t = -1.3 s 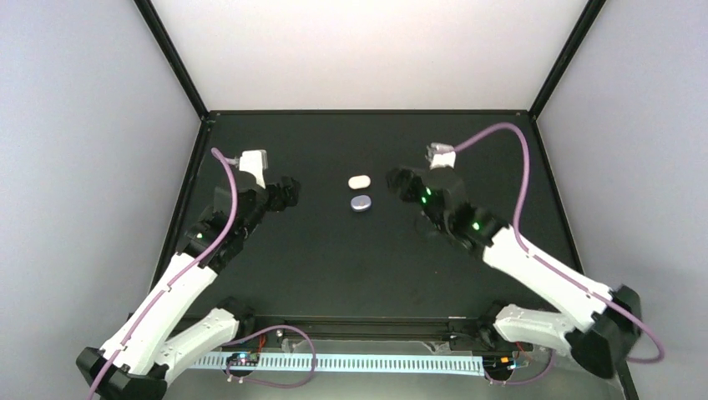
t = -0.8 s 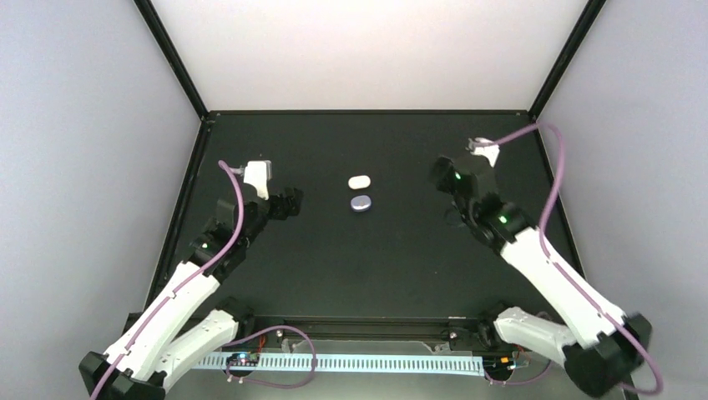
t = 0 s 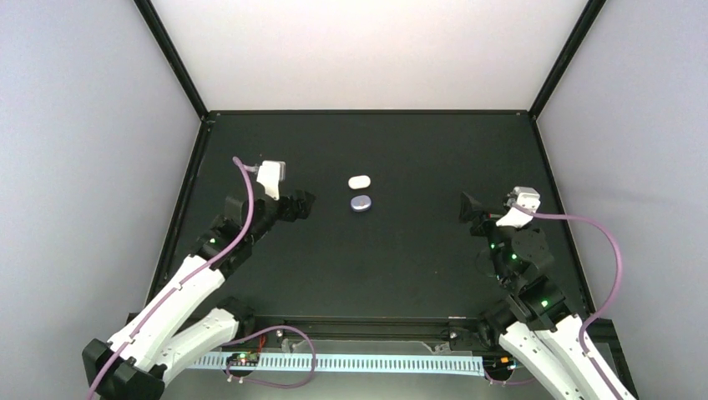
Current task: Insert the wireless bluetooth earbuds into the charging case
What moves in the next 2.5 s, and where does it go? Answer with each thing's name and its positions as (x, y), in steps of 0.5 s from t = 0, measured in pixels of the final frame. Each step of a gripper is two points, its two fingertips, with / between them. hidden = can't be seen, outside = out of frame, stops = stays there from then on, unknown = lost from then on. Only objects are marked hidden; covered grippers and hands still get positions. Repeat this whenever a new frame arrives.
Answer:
left gripper: (300, 190)/(315, 197) (209, 116)/(254, 129) (202, 116)/(251, 131) (202, 116)/(251, 131) (209, 120)/(257, 135) (223, 137)/(269, 150)
right gripper: (462, 193)/(476, 201) (515, 125)/(560, 130) (545, 136)/(590, 137) (545, 136)/(591, 137) (537, 136)/(583, 138) (508, 141)/(552, 145)

